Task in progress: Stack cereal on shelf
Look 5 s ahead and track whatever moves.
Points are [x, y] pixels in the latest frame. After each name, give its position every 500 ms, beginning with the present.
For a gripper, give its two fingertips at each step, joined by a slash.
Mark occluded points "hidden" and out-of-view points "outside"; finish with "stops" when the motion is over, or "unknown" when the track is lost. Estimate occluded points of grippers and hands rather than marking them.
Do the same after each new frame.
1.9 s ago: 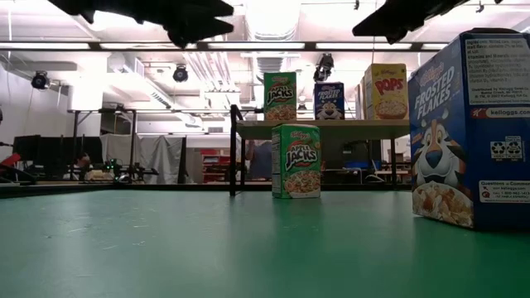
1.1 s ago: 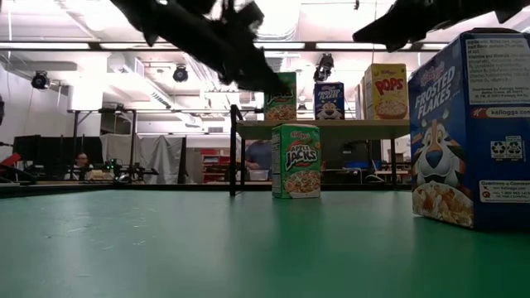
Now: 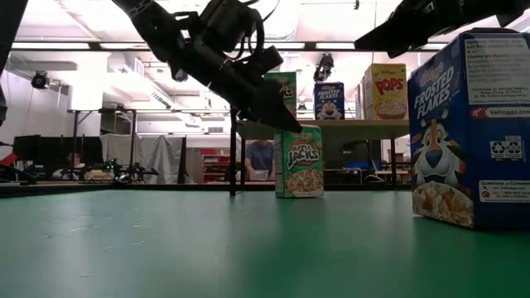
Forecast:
green Apple Jacks cereal box: [299, 161] [299, 161] [299, 161] [299, 161] [308, 137] [279, 64] [277, 87] [282, 87] [283, 89] [287, 91] [288, 92]
robot's left gripper: [290, 128]/[300, 130] [287, 124]/[298, 127] [288, 133]/[297, 136] [289, 132]/[296, 135] [296, 108]/[301, 107] [267, 43]/[267, 41] [264, 66]/[267, 65] [269, 70]/[272, 69] [268, 74]/[272, 74] [264, 65]/[269, 64] [258, 53]/[261, 49]
robot's right gripper: [356, 44]/[355, 44] [356, 45]/[356, 45] [356, 45]/[356, 45] [356, 45]/[356, 45] [356, 45]/[356, 45] [355, 44]/[355, 44] [355, 44]/[355, 44] [355, 44]/[355, 44] [355, 44]/[355, 44] [355, 44]/[355, 44] [345, 50]/[345, 50]

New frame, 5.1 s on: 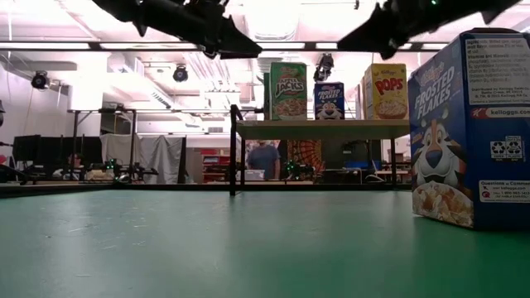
robot's left gripper: [257, 55]/[260, 51] [241, 60]/[242, 58] [231, 48]/[233, 48] [231, 47]/[234, 47] [231, 49]/[233, 48] [231, 49]/[234, 48] [231, 49]/[234, 48] [231, 49]/[234, 48] [231, 48]/[234, 47] stops
robot's right gripper: [339, 47]/[339, 47] [313, 23]/[313, 23] [308, 45]/[308, 45] [314, 77]/[315, 77] [309, 88]/[309, 88] [305, 87]/[305, 87] [306, 84]/[306, 84] [297, 44]/[297, 44] outside outside outside

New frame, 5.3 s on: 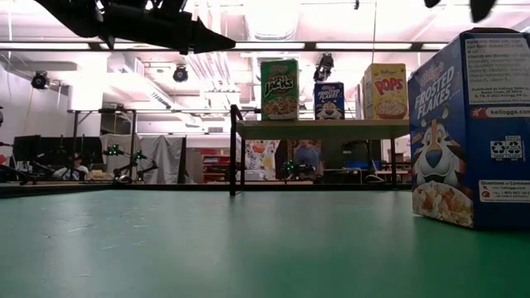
blue Frosted Flakes cereal box: [470, 134] [470, 134] [471, 135] [475, 134] [481, 133] [478, 133] [479, 132] [481, 132] [476, 129] [441, 118] [361, 69]
robot's left gripper: [231, 44]/[234, 44] [232, 44]/[234, 44] [231, 44]/[234, 44] [231, 45]/[234, 44] [231, 45]/[234, 45] [231, 46]/[234, 45] [231, 48]/[234, 47] [231, 48]/[234, 47] [231, 47]/[234, 47] [223, 30]/[223, 27] [193, 8]/[191, 2]
robot's right gripper: [438, 9]/[477, 20] [436, 44]/[487, 57] [423, 49]/[470, 63] [425, 64]/[472, 75] [432, 60]/[478, 69] [432, 48]/[476, 59] [432, 61]/[474, 71] [437, 73]/[478, 81] [441, 74]/[473, 81] [436, 69]/[462, 78] [352, 28]/[372, 44]

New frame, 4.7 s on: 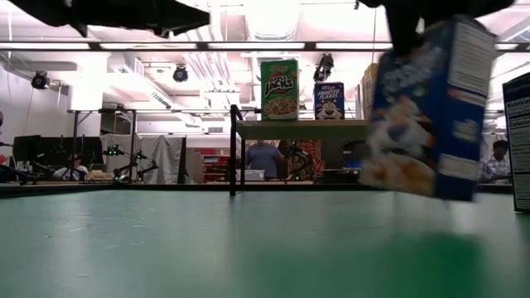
blue Frosted Flakes cereal box: [427, 113] [316, 40] [292, 2] [315, 31] [328, 54] [328, 71] [325, 87] [324, 90] [319, 94] [315, 95] [315, 95]
robot's left gripper: [210, 20]/[209, 16] [186, 3]/outside [183, 10]/[184, 3] stops
robot's right gripper: [407, 60]/[431, 70] [315, 3]/[332, 21] outside outside/[323, 6] [324, 31]/[328, 34] [327, 48]/[329, 50] [326, 63]/[326, 63] [326, 64]/[327, 64] [326, 66]/[328, 66] [323, 60]/[325, 60] [311, 63]/[312, 63]

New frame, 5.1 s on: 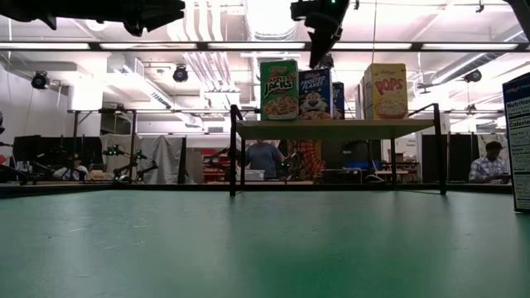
blue Frosted Flakes cereal box: [315, 95] [325, 96] [327, 96] [328, 97] stops
robot's right gripper: [313, 67]/[313, 67] [323, 71]/[323, 71] [326, 69]/[326, 68] [327, 65]/[327, 65] [336, 80]/[336, 80] [331, 82]/[331, 82] [336, 97]/[336, 97] [327, 89]/[327, 89] [319, 64]/[319, 64] [318, 69]/[319, 69] [320, 81]/[320, 81]

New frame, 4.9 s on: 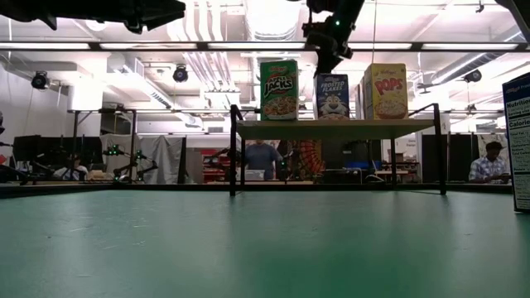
robot's right gripper: [320, 78]/[320, 78] [317, 82]/[318, 82] [319, 74]/[319, 74] [325, 78]/[325, 78] [325, 86]/[325, 86] [323, 85]/[323, 85] [324, 76]/[324, 76] [307, 33]/[307, 33] [395, 44]/[395, 44] [513, 36]/[512, 38] outside/[500, 62]

